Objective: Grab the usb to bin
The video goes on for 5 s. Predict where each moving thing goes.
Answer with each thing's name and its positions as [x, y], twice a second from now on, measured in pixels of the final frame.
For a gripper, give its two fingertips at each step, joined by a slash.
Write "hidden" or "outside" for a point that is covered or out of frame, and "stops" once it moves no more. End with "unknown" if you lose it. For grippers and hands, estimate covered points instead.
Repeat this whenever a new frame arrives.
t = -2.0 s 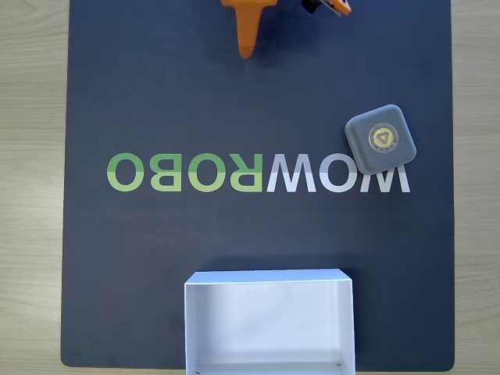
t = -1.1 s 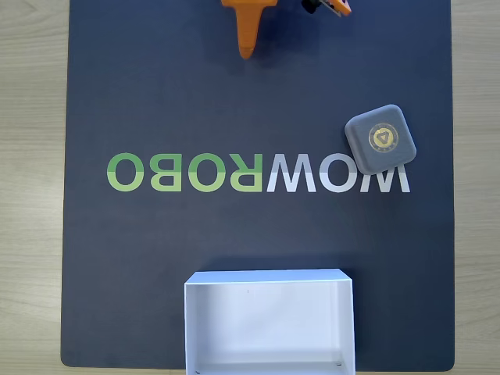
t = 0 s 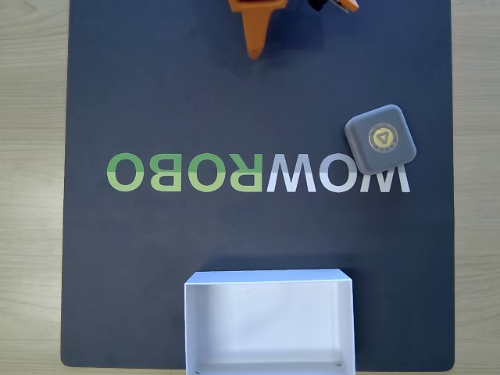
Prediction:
gray case with gold emblem: [380, 140] [380, 140] [380, 140] [380, 140] [380, 140] [380, 140] [380, 140] [382, 142] [387, 148] [391, 155] [360, 180]
gripper: [256, 47]/[258, 49] [307, 65]/[311, 70] [366, 78]/[395, 105] [358, 58]/[409, 108] [353, 80]/[398, 126] [351, 89]/[393, 133] [356, 94]/[397, 134] [358, 95]/[397, 134] [365, 110]/[395, 138] [377, 116]/[410, 145] [412, 142]/outside

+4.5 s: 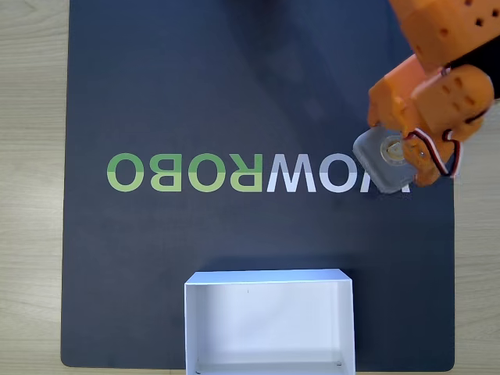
gray case with gold emblem: [391, 155] [360, 180] [328, 205] [296, 250] [268, 348] [273, 344] [291, 340] [291, 329] [290, 319] stops
gripper: [377, 116]/[410, 145] [412, 142]/outside [269, 9]/[334, 26] [273, 206]/[321, 280] [272, 312]/[296, 369] [272, 308]/[294, 360] [283, 302]/[321, 358] [283, 293]/[335, 368] [280, 246]/[282, 250] [233, 60]/[235, 61] [244, 59]/[245, 60]

